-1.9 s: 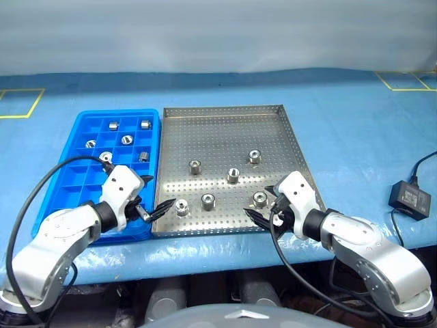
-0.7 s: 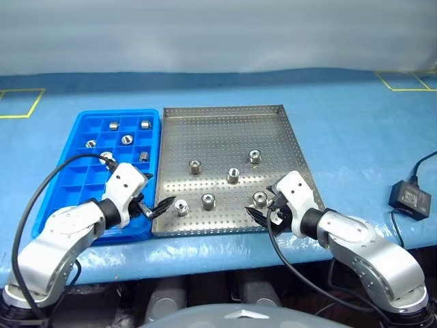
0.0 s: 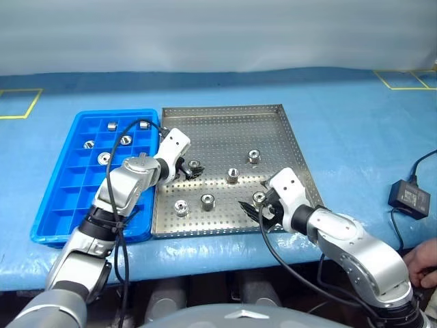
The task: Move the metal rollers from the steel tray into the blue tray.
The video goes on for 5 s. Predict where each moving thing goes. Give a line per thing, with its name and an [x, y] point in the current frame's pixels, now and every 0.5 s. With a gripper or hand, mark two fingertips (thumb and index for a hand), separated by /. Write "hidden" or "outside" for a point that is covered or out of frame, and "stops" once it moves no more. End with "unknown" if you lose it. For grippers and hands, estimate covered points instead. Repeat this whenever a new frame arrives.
metal roller: [195, 167] [191, 164] hidden hidden hidden [72, 181] [72, 181] [72, 181] [77, 178] [85, 172] hidden
metal roller: [208, 202] [208, 202] hidden hidden [211, 202] [206, 202] [203, 202] [205, 199] [153, 139] hidden hidden
metal roller: [254, 156] [254, 156] [257, 157] [260, 158] [259, 158] [253, 157] [250, 156] [250, 156] [254, 156] [260, 158] [264, 159]
left gripper: [187, 154]/[204, 168] [189, 159]/[197, 168] [147, 160]/[157, 164] [104, 161]/[116, 160] [127, 138]/[148, 145] [186, 152]/[203, 172] [207, 184]/[215, 210] [206, 191]/[210, 204] [147, 136]/[161, 137] [100, 170]/[126, 169] [83, 172]/[124, 169]
right gripper: [238, 202]/[260, 182] [236, 202]/[258, 183] [210, 203]/[230, 180] [184, 204]/[202, 177] [202, 198]/[223, 175] [231, 194]/[255, 176] [237, 194]/[262, 178] [234, 192]/[259, 176] [201, 193]/[221, 169] [189, 202]/[207, 174] [188, 205]/[205, 177]
human hand: [403, 260]/[414, 283] [412, 236]/[419, 248] [411, 241]/[417, 254] [410, 245]/[415, 259] [408, 245]/[413, 259] [402, 237]/[408, 250] [398, 232]/[404, 245] [398, 232]/[404, 245] [403, 237]/[408, 251] [409, 245]/[415, 260] [413, 250]/[418, 265]

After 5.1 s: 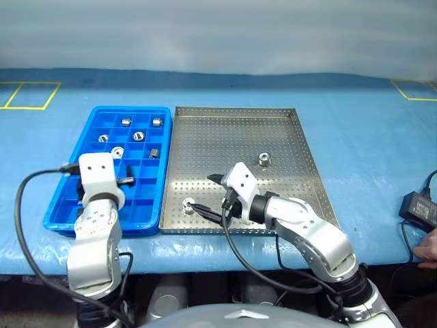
metal roller: hidden [85, 174] [79, 177] [77, 178] [78, 177] [77, 178] [77, 178] [77, 178] [96, 166] [102, 163] [97, 166]
metal roller: hidden hidden hidden hidden hidden [93, 195] [93, 195] [93, 195] [109, 184] [115, 181] hidden
metal roller: [188, 206] [185, 207] [181, 208] [187, 194] [195, 176] [198, 169] [188, 159] [166, 136] hidden hidden [78, 207]
metal roller: [264, 159] [259, 158] [255, 157] [254, 157] [254, 157] [254, 156] [254, 156] [254, 156] [269, 161] [274, 163] [270, 161]
metal roller: hidden [238, 176] [234, 176] [233, 176] [233, 176] [233, 176] [233, 176] [233, 176] [246, 178] [250, 179] hidden
left gripper: [83, 168]/[128, 165] [180, 178]/[195, 204] [183, 194]/[186, 223] [184, 182]/[193, 209] [185, 166]/[200, 189] [188, 148]/[206, 164] [183, 151]/[200, 161] [159, 134]/[175, 138] [68, 187]/[83, 185] [72, 201]/[89, 199] [114, 167]/[156, 168]
right gripper: [189, 204]/[207, 177] [210, 200]/[229, 178] [209, 200]/[229, 180] [210, 200]/[230, 179] [210, 200]/[231, 179] [208, 199]/[229, 178] [204, 201]/[226, 179] [198, 202]/[219, 179] [167, 215]/[182, 184] [156, 232]/[166, 194] [211, 166]/[236, 154]
human hand: [413, 251]/[419, 265] [396, 230]/[397, 217] [211, 189]/[194, 193] [269, 218]/[258, 208] [350, 240]/[343, 230] [411, 258]/[407, 250] [419, 235]/[417, 229] [414, 231]/[413, 222] [431, 253]/[429, 242] outside [431, 253]/[430, 243]

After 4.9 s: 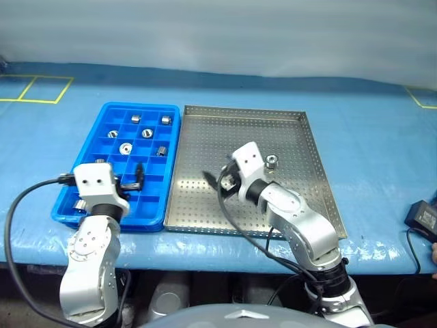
metal roller: [100, 164] [85, 172] [85, 172] [85, 172] [111, 159] [136, 147] [148, 143] [132, 150] [84, 173] stops
metal roller: hidden [100, 189] [100, 189] [100, 189] [122, 177] [144, 166] [155, 162] [141, 168] [97, 190] stops
metal roller: [81, 205] [69, 215] [69, 215] [69, 215] hidden [115, 182] [126, 176] [111, 186] [67, 216] stops
metal roller: [272, 162] [262, 158] [261, 157] [241, 144] [184, 146] [178, 148] [183, 152] [167, 157] [127, 170] stops
metal roller: hidden [238, 176] [238, 176] [238, 176] [257, 180] [277, 188] [288, 193] [275, 188] [237, 176] [231, 173] [209, 164]
metal roller: hidden [264, 202] [264, 202] [264, 202] [283, 210] [300, 221] [310, 228] [298, 221] [263, 202] stops
left gripper: [96, 166]/[141, 163] [190, 170]/[218, 189] [186, 175]/[214, 193] [153, 159]/[186, 168] [86, 175]/[127, 170] [81, 181]/[122, 175] [97, 172]/[137, 171] [135, 164]/[169, 170] [187, 171]/[214, 188] [191, 175]/[217, 193] [181, 171]/[209, 185]
right gripper: [203, 171]/[227, 156] [244, 148]/[272, 146] [251, 154]/[269, 151] [235, 145]/[249, 139] [179, 148]/[190, 140] [173, 152]/[184, 143] [179, 144]/[196, 134] [206, 146]/[228, 137] [236, 164]/[261, 156] [227, 170]/[250, 160] [219, 165]/[242, 154]
human hand: [433, 256]/[432, 246] [423, 242]/[421, 232] [423, 242]/[422, 232] [423, 242]/[423, 232] outside outside outside [433, 243]/[431, 234] [298, 143]/[290, 136] [247, 174]/[231, 168] [268, 144]/[263, 137]

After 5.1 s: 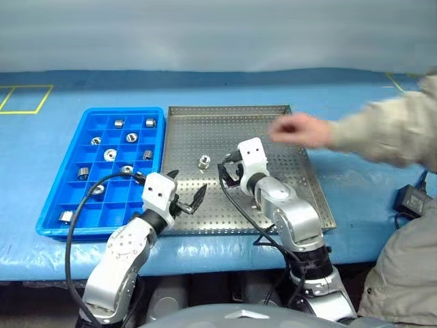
metal roller: [83, 174] [99, 165] [100, 164] [102, 163] [123, 153] [125, 152] [107, 160] [88, 171] [87, 172] [94, 167] [124, 152]
metal roller: [96, 191] [112, 182] [113, 182] [114, 181] [133, 171] [135, 170] [119, 178] [102, 188] [100, 189] [106, 185] [134, 170]
metal roller: [66, 217] [81, 206] [82, 204] [83, 204] [103, 189] [104, 188] [89, 200] [71, 213] [69, 214] [76, 209] [104, 189]
metal roller: [126, 171] [141, 165] [141, 164] [143, 163] [162, 158] [163, 157] [148, 162] [131, 169] [129, 169] [135, 167] [163, 157]
metal roller: [204, 162] [216, 163] [222, 164] [193, 147] [156, 169] [171, 178] [158, 187] [143, 192] [142, 193] [147, 191] [172, 184]
metal roller: [262, 202] hidden hidden hidden [291, 215] [292, 215] hidden [263, 202] [262, 199] [223, 172] [166, 176]
left gripper: [179, 170]/[207, 184] [153, 178]/[183, 187] [154, 178]/[184, 186] [125, 176]/[161, 177] [111, 192]/[150, 190] [129, 185]/[165, 189] [154, 178]/[186, 187] [182, 183]/[208, 200] [184, 188]/[209, 205] [143, 178]/[176, 182] [100, 198]/[139, 196]
right gripper: [218, 164]/[240, 153] [195, 156]/[218, 146] [215, 165]/[229, 157] [185, 151]/[199, 142] [150, 175]/[163, 165] [163, 180]/[180, 164] [210, 164]/[231, 152] [234, 187]/[256, 176] [252, 202]/[267, 192] [212, 174]/[229, 167] [158, 182]/[172, 172]
human hand: [272, 138]/[269, 131] [432, 299]/[427, 290] outside outside outside outside outside [423, 242]/[422, 232] [425, 245]/[424, 234] [431, 253]/[431, 242] outside

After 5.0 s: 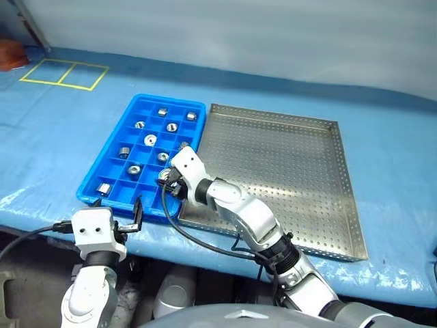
metal roller: [124, 152] [147, 143] [149, 143] [147, 144] [133, 149] [105, 161] [94, 167] [94, 167] [99, 164] [127, 152] [158, 140]
metal roller: [134, 170] [155, 162] [156, 161] [154, 162] [142, 167] [117, 178] [106, 185] [106, 185] [112, 182] [136, 170] [165, 159]
metal roller: [104, 189] [126, 176] [127, 175] [125, 176] [112, 184] [87, 200] [76, 209] [76, 209] [82, 204] [106, 187] [136, 171]
metal roller: [163, 157] [184, 152] hidden hidden [250, 179] [227, 178] [214, 178] [216, 176] [201, 161] [171, 149] [175, 150]
metal roller: [172, 184] hidden hidden hidden [178, 181] [157, 187] hidden hidden hidden [173, 182] [198, 176]
metal roller: [166, 176] [160, 187] [166, 186] [165, 188] [163, 190] hidden [124, 210] [124, 210] [129, 207] [149, 197] [174, 187]
left gripper: [100, 198]/[139, 196] [107, 193]/[145, 192] [116, 187]/[152, 189] [122, 184]/[159, 188] [136, 181]/[170, 187] [158, 177]/[190, 187] [167, 176]/[196, 188] [167, 176]/[197, 187] [148, 177]/[181, 184] [107, 185]/[145, 185] [104, 185]/[143, 184]
right gripper: [158, 182]/[172, 172] [152, 193]/[166, 182] [158, 190]/[177, 175] [162, 189]/[182, 174] [179, 182]/[199, 169] [219, 167]/[240, 159] [212, 175]/[232, 164] [210, 180]/[223, 171] [195, 166]/[208, 157] [165, 155]/[178, 144] [169, 155]/[181, 145]
human hand: outside [322, 174]/[318, 168] [212, 161]/[205, 150] [206, 165]/[207, 148] [307, 228]/[305, 207] [434, 323]/[432, 311] [417, 325]/[418, 316] outside outside outside outside

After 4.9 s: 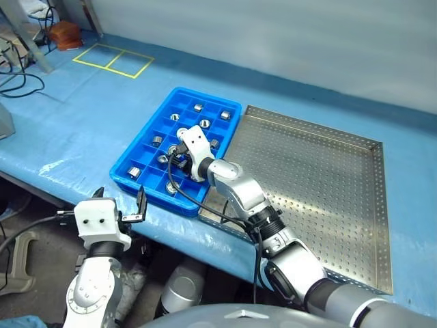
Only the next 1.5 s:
metal roller: [156, 141] [166, 139] [164, 139] [156, 141]
metal roller: [134, 172] [143, 168] [141, 169] [133, 173]
metal roller: [173, 151] [182, 145] [193, 151] hidden
left gripper: [103, 187]/[142, 185] [109, 180]/[148, 180] [118, 176]/[156, 178] [129, 169]/[163, 175]
right gripper: [167, 156]/[180, 146] [175, 151]/[188, 141] [183, 154]/[199, 144] [182, 152]/[203, 143]

